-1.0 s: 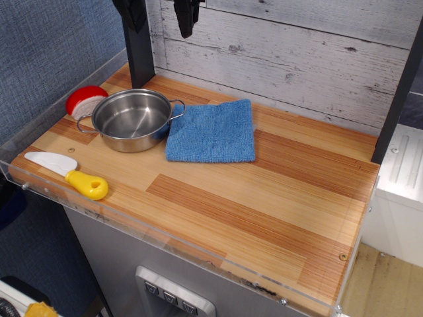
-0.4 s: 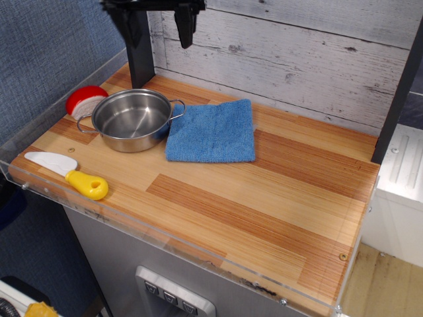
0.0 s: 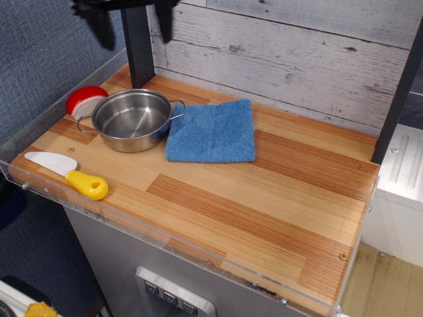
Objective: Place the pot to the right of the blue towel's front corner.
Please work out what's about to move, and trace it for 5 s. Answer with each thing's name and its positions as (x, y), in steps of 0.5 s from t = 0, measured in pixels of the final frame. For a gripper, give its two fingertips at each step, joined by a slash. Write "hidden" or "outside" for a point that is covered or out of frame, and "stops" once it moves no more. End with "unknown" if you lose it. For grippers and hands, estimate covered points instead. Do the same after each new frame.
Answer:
steel pot: (132, 120) (132, 120) (132, 120) (132, 120) (132, 120) (133, 119) (134, 118) (139, 112) (140, 106) (159, 73) (192, 65)
blue towel: (212, 133) (212, 133) (212, 133) (212, 133) (212, 133) (212, 133) (212, 133) (217, 134) (221, 135) stops
black robot gripper: (110, 49)/(167, 42) (69, 85)/(126, 73) (87, 106)/(135, 81) (110, 130)/(140, 98) (114, 153)/(137, 120) (117, 153)/(135, 126) (125, 154)/(136, 135) (124, 144)/(131, 130) (118, 131)/(125, 119) (125, 99)/(133, 88) (143, 89)/(155, 81)

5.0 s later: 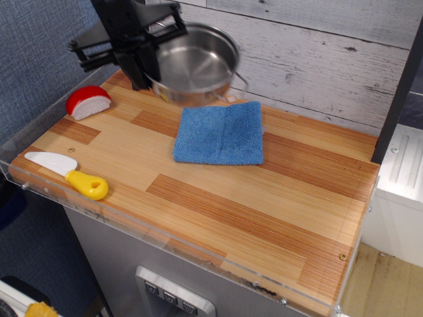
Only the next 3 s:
steel pot: (192, 65) (236, 109) (262, 163) (276, 184) (295, 199) (292, 197) (290, 196)
black robot gripper: (143, 89)/(155, 81) (179, 123)/(192, 119) (205, 164)/(217, 166) (223, 181)/(234, 184) (244, 195)/(254, 197) (228, 187)/(256, 192) (213, 179)/(258, 188)

